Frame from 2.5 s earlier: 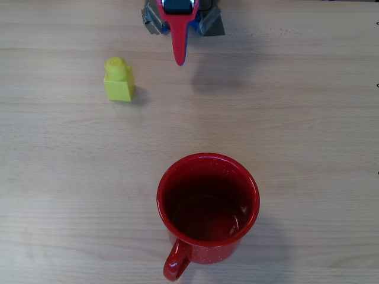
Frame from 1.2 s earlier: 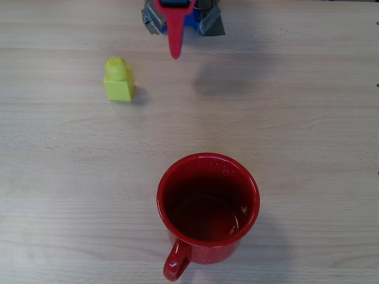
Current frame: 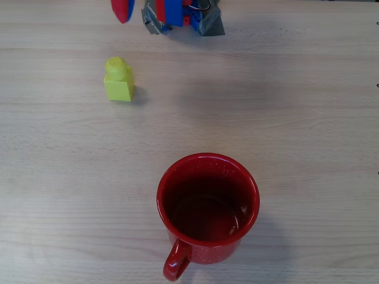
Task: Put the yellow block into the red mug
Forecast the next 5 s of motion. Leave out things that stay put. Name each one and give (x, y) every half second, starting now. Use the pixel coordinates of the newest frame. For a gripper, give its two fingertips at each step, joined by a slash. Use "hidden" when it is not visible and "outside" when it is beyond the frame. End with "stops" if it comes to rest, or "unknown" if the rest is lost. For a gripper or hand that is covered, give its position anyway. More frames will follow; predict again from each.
yellow toy block: (119, 80) (119, 80) (119, 80) (119, 80) (119, 80) (119, 80) (121, 72) (128, 53) (136, 31) (155, 49) (174, 76)
red and blue gripper: (123, 22)/(126, 21) (112, 18)/(115, 17) (106, 52)/(121, 21) (108, 71)/(120, 39) (109, 90)/(121, 57) (111, 97)/(123, 65) (119, 88)/(125, 69) (126, 69)/(133, 54) (133, 49)/(142, 33) (153, 68)/(161, 50) (172, 97)/(179, 74)

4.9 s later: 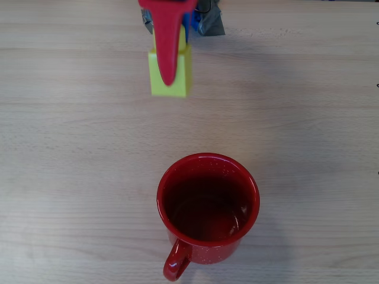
yellow toy block: (170, 64) (189, 125) (194, 157) (195, 184) (197, 211) (196, 215) stops
red and blue gripper: (168, 84)/(175, 63) (189, 147)/(193, 120) (195, 179)/(198, 150) (202, 192)/(203, 157) (208, 206)/(209, 164) (207, 183)/(208, 165) (203, 148)/(204, 145) (194, 93)/(196, 93) (185, 38)/(187, 41) (178, 46)/(180, 49) (179, 63)/(180, 65)

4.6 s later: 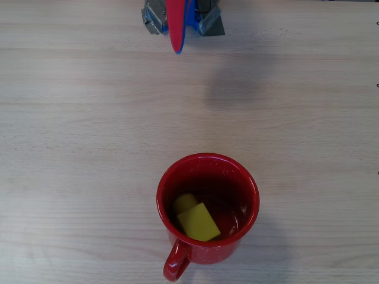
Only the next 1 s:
red and blue gripper: (177, 51)/(178, 53) (180, 66)/(181, 67) (180, 66)/(181, 67)

